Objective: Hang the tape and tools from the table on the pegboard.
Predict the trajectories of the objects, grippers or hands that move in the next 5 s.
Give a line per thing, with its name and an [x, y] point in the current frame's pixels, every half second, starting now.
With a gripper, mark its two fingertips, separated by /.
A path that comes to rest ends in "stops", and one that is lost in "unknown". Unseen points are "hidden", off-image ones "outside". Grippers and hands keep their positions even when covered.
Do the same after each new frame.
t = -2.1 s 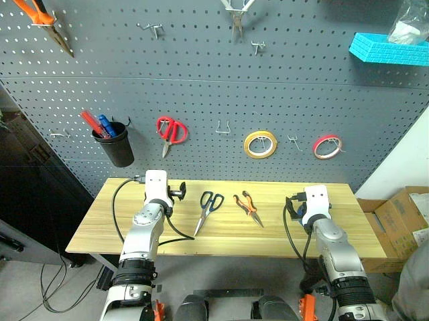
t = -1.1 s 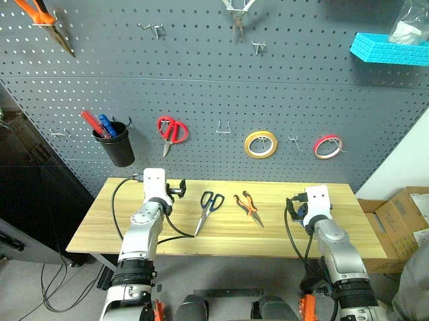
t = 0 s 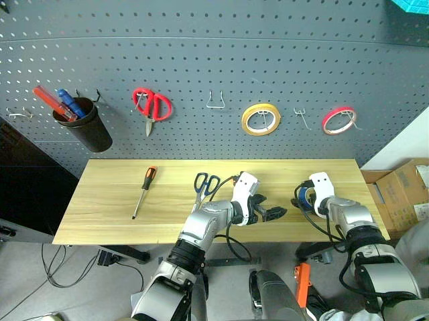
blue tape roll: [310, 198] [310, 185] [311, 170] [312, 154] [300, 133] [295, 143] [290, 142] [298, 135] [306, 130] [309, 128] [312, 128]
orange and black pliers: [251, 193] [249, 194] [246, 196] [243, 199] [244, 202] [245, 203] [244, 203] [250, 198] [254, 193] stops
blue-handled scissors: [202, 192] [202, 196] [201, 200] [200, 205] [202, 205] [203, 206] [203, 207] [207, 200] [210, 193] [209, 190] [210, 189]
orange and black screwdriver: [145, 191] [144, 194] [143, 199] [143, 203] [145, 203] hidden [147, 205] [151, 196] [154, 189] [152, 187] [153, 185]
left gripper: [265, 197]/[287, 210] [262, 186]/[279, 195] [258, 171]/[268, 177] [253, 157]/[258, 159] [250, 144]/[254, 145] [247, 146]/[251, 147] [229, 158]/[243, 159] [222, 185]/[239, 184] [216, 206]/[237, 204] stops
right gripper: [293, 201]/[313, 199] [295, 190]/[310, 189] [297, 177]/[307, 176] [299, 165]/[304, 164] [291, 145]/[297, 144] [283, 156]/[295, 154] [265, 184]/[297, 179] [257, 197]/[282, 188] [250, 206]/[268, 195] [250, 200]/[264, 192] [253, 197]/[261, 193]

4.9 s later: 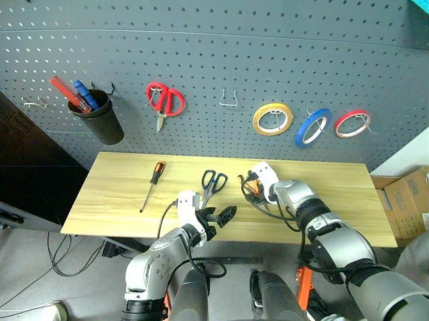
blue tape roll: [313, 128] [311, 131] [311, 135] [311, 140] [313, 145] [312, 146] [314, 144] [317, 146] [320, 146] [323, 145] [331, 140]
orange and black pliers: [253, 190] [245, 165] [234, 135] [223, 84] [243, 68] [244, 98] [254, 54] [245, 89] [250, 95] [254, 65] [269, 46]
blue-handled scissors: [210, 189] [211, 192] [212, 195] [214, 197] [216, 200] [216, 200] [218, 199] [220, 198] [223, 197] [224, 197] [226, 192]
left gripper: [216, 208]/[237, 207] [209, 192]/[232, 193] [202, 172]/[227, 177] [185, 132]/[215, 142] [185, 117]/[214, 123] [189, 129]/[217, 135] [190, 129]/[218, 134] [187, 133]/[215, 139] [184, 135]/[212, 141] [182, 137]/[210, 143] [174, 142]/[202, 147]
right gripper: [252, 197]/[261, 193] [244, 175]/[253, 172] [233, 148]/[243, 145] [221, 104]/[231, 101] [238, 87]/[249, 86] [238, 111]/[248, 110] [246, 71]/[256, 71] [239, 104]/[249, 104] [243, 109]/[252, 109] [245, 82]/[256, 82] [258, 60]/[273, 59]

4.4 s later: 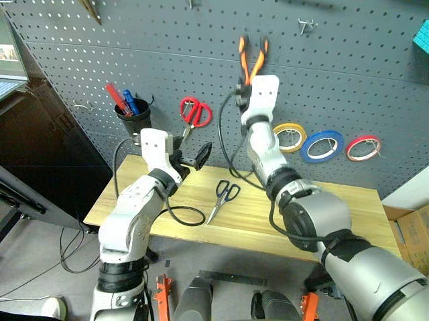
blue tape roll: [322, 146] [329, 141] [337, 135] [341, 132] [339, 131] [338, 131] [337, 131] [338, 131] [336, 130] [329, 128] [316, 124]
orange and black pliers: [251, 69] [266, 50] [281, 31] [288, 24] [277, 42] [267, 60] [258, 76] [262, 84] [264, 91] [257, 96] [244, 95]
blue-handled scissors: [223, 198] [226, 193] [228, 188] [230, 185] [228, 185] [227, 185] [227, 186] [227, 186] [225, 186] [221, 187] [214, 188]
orange and black screwdriver: hidden hidden hidden [176, 173] [174, 173] [172, 174] [171, 175] [171, 175] [168, 176] hidden [153, 183]
left gripper: [183, 136]/[211, 142] [176, 141]/[204, 147] [169, 146]/[197, 151] [163, 150]/[192, 154] [162, 151]/[191, 155] [161, 151]/[190, 155] [160, 152]/[189, 155] [164, 150]/[192, 153] [170, 146]/[197, 148] [180, 154]/[206, 157] [194, 184]/[217, 190]
right gripper: [242, 87]/[252, 87] [255, 64]/[270, 64] [268, 42]/[288, 41] [274, 32]/[296, 31] [264, 51]/[283, 51] [255, 70]/[271, 71] [248, 87]/[264, 88] [243, 103]/[268, 100] [244, 110]/[274, 104] [243, 145]/[269, 131] [240, 195]/[257, 169]

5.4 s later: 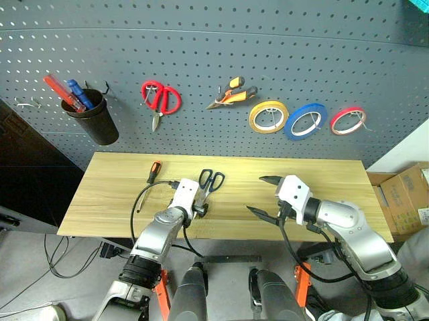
blue tape roll: [306, 122] [304, 121] [304, 121] [304, 121] [311, 133] [311, 141] [309, 143] [309, 143] stops
orange and black pliers: [232, 95] [232, 95] [232, 95] [232, 95] [242, 105] [246, 114] [246, 116] stops
blue-handled scissors: [207, 189] [207, 189] [210, 187] [204, 171] [177, 148] [167, 130] [169, 124] [173, 126] [178, 128] [183, 131] [181, 131]
orange and black screwdriver: [149, 185] [150, 185] [150, 185] [149, 185] [157, 189] [163, 192] [164, 193] hidden hidden hidden hidden
left gripper: [188, 200]/[208, 205] [196, 205]/[214, 209] [200, 199]/[204, 201] [196, 185]/[200, 186] [169, 168]/[173, 169] [160, 153]/[164, 154] [163, 146]/[168, 148] [167, 147]/[172, 148] [171, 149]/[176, 151] [175, 151]/[181, 153] [171, 148]/[186, 150]
right gripper: [246, 206]/[259, 178] [255, 216]/[265, 187] [254, 212]/[263, 182] [248, 207]/[259, 177] [231, 166]/[253, 138] [223, 146]/[248, 120] [224, 142]/[249, 117] [225, 142]/[250, 117] [225, 143]/[251, 119] stops

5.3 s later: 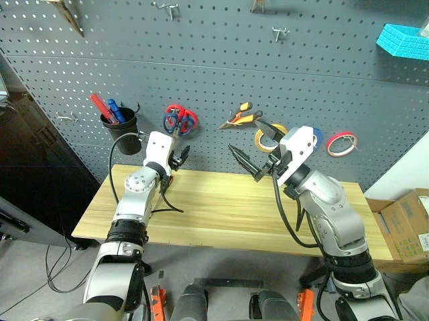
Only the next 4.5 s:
blue tape roll: [304, 142] [298, 140] [302, 126] [304, 111] [298, 108] [297, 115] [296, 123] [304, 140] [304, 140] [299, 140]
orange and black pliers: [241, 117] [235, 116] [230, 100] [225, 84] [219, 81] [222, 89] [225, 98] hidden [237, 116] [234, 116]
blue-handled scissors: [178, 130] [177, 130] [159, 114] [143, 99] [138, 100] [146, 106] [153, 112] [175, 124] stops
orange and black screwdriver: [162, 195] [155, 198] hidden hidden [147, 177] [135, 155] [123, 134] [83, 27] [109, 84] [122, 109]
left gripper: [165, 143]/[189, 146] [147, 177]/[174, 179] [140, 174]/[166, 176] [140, 170]/[163, 172] [147, 167]/[155, 169] [134, 147]/[141, 148] [121, 127]/[128, 128] [79, 15]/[90, 15] [104, 74]/[113, 74] [89, 83]/[117, 81]
right gripper: [228, 144]/[254, 120] [225, 171]/[251, 146] [204, 189]/[224, 162] [197, 188]/[214, 163] [202, 189]/[220, 165] [196, 173]/[216, 150] [190, 158]/[212, 135] [170, 102]/[198, 84] [186, 104]/[214, 89] [188, 103]/[216, 87]

